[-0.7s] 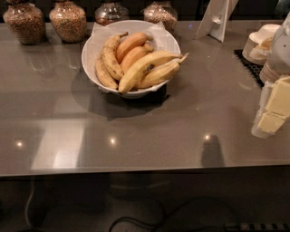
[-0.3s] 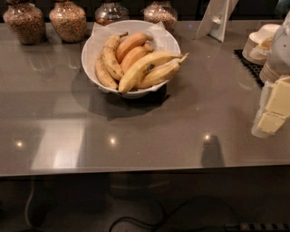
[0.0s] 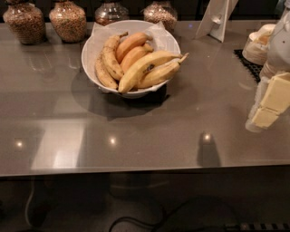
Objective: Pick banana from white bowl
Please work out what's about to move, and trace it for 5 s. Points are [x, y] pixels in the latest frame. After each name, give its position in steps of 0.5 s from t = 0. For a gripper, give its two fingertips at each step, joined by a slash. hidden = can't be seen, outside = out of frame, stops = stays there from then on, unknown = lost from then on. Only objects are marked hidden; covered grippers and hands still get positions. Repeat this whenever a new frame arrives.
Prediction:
robot gripper with cream padded fingers: [254, 128]/[248, 47] [227, 107]/[223, 27] [198, 88]/[200, 13] [175, 76]/[173, 7] [160, 70]/[155, 4] [152, 68]/[145, 7] [148, 69]/[143, 16] [147, 69]/[143, 28] [147, 69]/[142, 40] [147, 72]/[142, 46] [147, 75]/[143, 50]

